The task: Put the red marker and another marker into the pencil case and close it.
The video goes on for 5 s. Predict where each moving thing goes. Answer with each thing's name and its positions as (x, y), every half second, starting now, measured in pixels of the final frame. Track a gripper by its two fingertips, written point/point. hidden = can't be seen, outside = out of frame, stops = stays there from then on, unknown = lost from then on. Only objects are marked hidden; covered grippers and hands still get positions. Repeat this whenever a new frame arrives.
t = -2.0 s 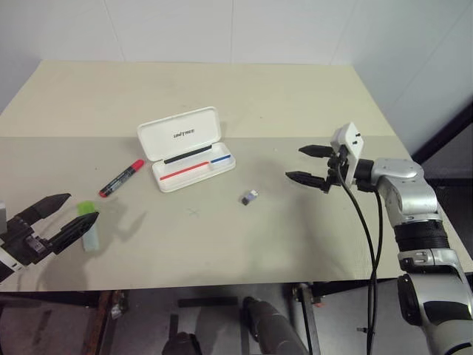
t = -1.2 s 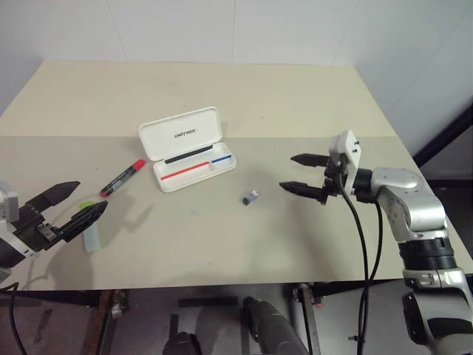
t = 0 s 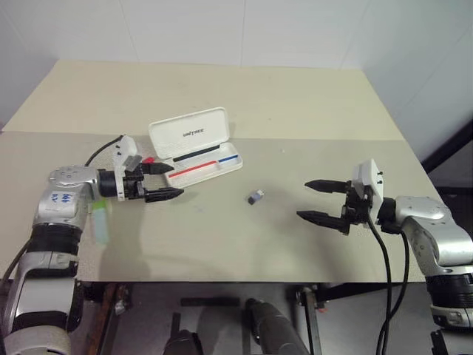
white pencil case: (194, 149) (205, 148) (209, 146) (207, 141) (205, 159) (209, 187) (213, 192) stops
black marker with red cap: (132, 175) hidden hidden hidden hidden (149, 169) (151, 169) (152, 169) (151, 169) stops
green-capped highlighter: (100, 220) (111, 214) (115, 212) stops
small eraser in purple sleeve: (256, 197) (264, 198) (267, 198) stops
left gripper: (174, 168)/(184, 191) (185, 166)/(194, 189) (192, 171)/(199, 191) (194, 178)/(198, 185) (183, 196)/(185, 201) (178, 218)/(180, 223) (181, 221)/(183, 227) (186, 221)/(185, 228) (184, 204)/(183, 227) (170, 178)/(179, 209) (137, 152)/(155, 189)
right gripper: (305, 184)/(296, 212) (308, 182)/(298, 211) (307, 178)/(297, 207) (306, 177)/(295, 206) (305, 175)/(294, 204) (305, 174)/(294, 203) (304, 175)/(294, 204) (303, 174)/(296, 205) (302, 173)/(296, 204) (299, 171)/(294, 202) (296, 171)/(292, 202)

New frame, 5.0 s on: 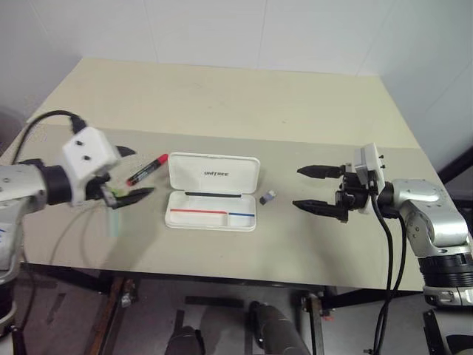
black marker with red cap: (147, 170) (149, 169) (147, 170) (147, 170) (149, 169) (152, 160) (158, 112) (218, 166) (222, 200) (220, 200) (220, 204)
left gripper: (137, 152)/(155, 189) (91, 152)/(118, 172) (126, 161)/(144, 178) (131, 172)/(149, 186) (136, 175)/(144, 182) (138, 168)/(143, 173) (137, 119)/(143, 129) (196, 165)/(198, 176) (204, 195)/(205, 205) (203, 195)/(204, 206) (213, 186)/(217, 217)
right gripper: (296, 171)/(292, 202) (295, 170)/(290, 202) (301, 162)/(294, 193) (305, 134)/(299, 169) (303, 132)/(299, 169) (320, 143)/(316, 176) (325, 167)/(324, 200) (324, 175)/(323, 208) (324, 176)/(321, 209) (324, 175)/(320, 208) (323, 172)/(318, 205)

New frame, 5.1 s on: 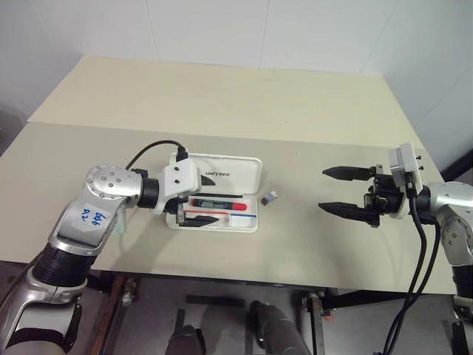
green-capped highlighter: (117, 212) (117, 212) (117, 211) (117, 211) (117, 211) (118, 211) (119, 209) (128, 200) (151, 178) (176, 185) (188, 202)
left gripper: (215, 184)/(220, 220) (177, 148)/(200, 177) (99, 157)/(143, 162) (79, 186)/(121, 182) (76, 208)/(112, 201) (95, 210)/(124, 205) (106, 206)/(128, 201) (120, 196)/(136, 195) (152, 173)/(165, 182) (179, 178)/(187, 192) (194, 194)/(198, 209)
right gripper: (322, 172)/(318, 205) (309, 170)/(310, 208) (284, 180)/(293, 223) (261, 188)/(266, 231) (255, 199)/(259, 239) (260, 200)/(263, 237) (262, 197)/(264, 234) (267, 192)/(268, 229) (280, 183)/(281, 221) (286, 183)/(286, 220) (286, 185)/(285, 222)

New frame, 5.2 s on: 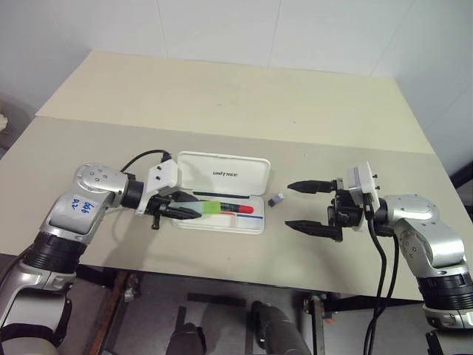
white pencil case: (220, 193) (220, 193) (220, 193) (220, 193) (217, 193) (213, 193) (206, 194) (200, 195) (193, 196) (191, 197) (189, 198)
black marker with red cap: (224, 207) (224, 207) (224, 207) (224, 207) (221, 207) (218, 207) (212, 208) (206, 209) (201, 210) (198, 210) (197, 211)
green-capped highlighter: (193, 209) (205, 212) (206, 217) (206, 218) (203, 219) (200, 220) (194, 220) (188, 222) (183, 224) (181, 225) (180, 225)
small eraser in purple sleeve: (275, 200) (275, 200) (275, 200) (275, 200) (272, 199) (269, 198) (262, 197) (256, 197) (252, 196) (254, 192) (258, 188)
left gripper: (200, 200)/(202, 215) (210, 204)/(212, 219) (212, 204)/(213, 226) (215, 200)/(216, 232) (201, 194)/(202, 232) (185, 188)/(184, 232) (174, 185)/(174, 231) (153, 190)/(149, 243) stops
right gripper: (287, 186)/(285, 223) (287, 188)/(284, 224) (287, 187)/(284, 224) (287, 187)/(284, 222) (282, 182)/(272, 212) (279, 179)/(266, 206) (275, 178)/(268, 207) (262, 182)/(262, 211) (251, 181)/(253, 210) (254, 181)/(256, 202) (261, 181)/(261, 193)

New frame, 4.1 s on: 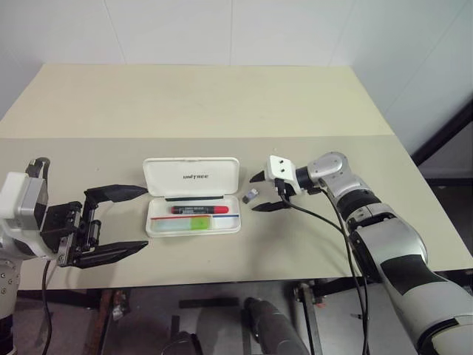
small eraser in purple sleeve: (251, 196) (255, 191) (259, 187) (253, 194) (231, 209) (218, 220) (222, 224) stops
left gripper: (149, 191)/(149, 243) (149, 191)/(149, 243) (150, 191)/(150, 243) (135, 190)/(137, 240) (108, 188)/(112, 233) (91, 189)/(97, 233) (90, 194)/(96, 238) (90, 189)/(97, 231) (88, 174)/(99, 209) (103, 160)/(113, 181) (121, 155)/(123, 158)
right gripper: (249, 181)/(251, 209) (256, 181)/(257, 200) (262, 181)/(262, 191) (258, 190)/(257, 197) (237, 205)/(235, 213) (224, 214)/(222, 223) (225, 210)/(222, 236) (228, 197)/(227, 231) (266, 162)/(262, 198) (305, 160)/(301, 194) (323, 166)/(317, 198)

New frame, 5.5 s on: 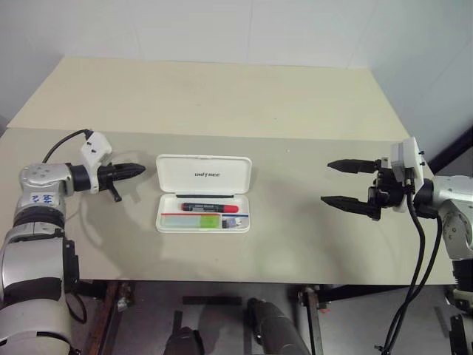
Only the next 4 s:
white pencil case: (204, 194) (208, 193) (210, 199) (211, 205) (212, 208) (213, 212) stops
left gripper: (145, 167)/(146, 169) (172, 158)/(173, 160) (186, 162)/(187, 165) (195, 174)/(195, 177) (198, 188)/(197, 191) (200, 203)/(199, 205) (202, 204)/(201, 207) (201, 184)/(201, 187) (175, 174)/(177, 187)
right gripper: (327, 165)/(321, 198) (336, 168)/(330, 202) (347, 167)/(340, 200) (355, 163)/(346, 196) (353, 162)/(344, 195) (351, 161)/(342, 194) (348, 159)/(339, 193) (344, 157)/(336, 191) (342, 163)/(340, 201)

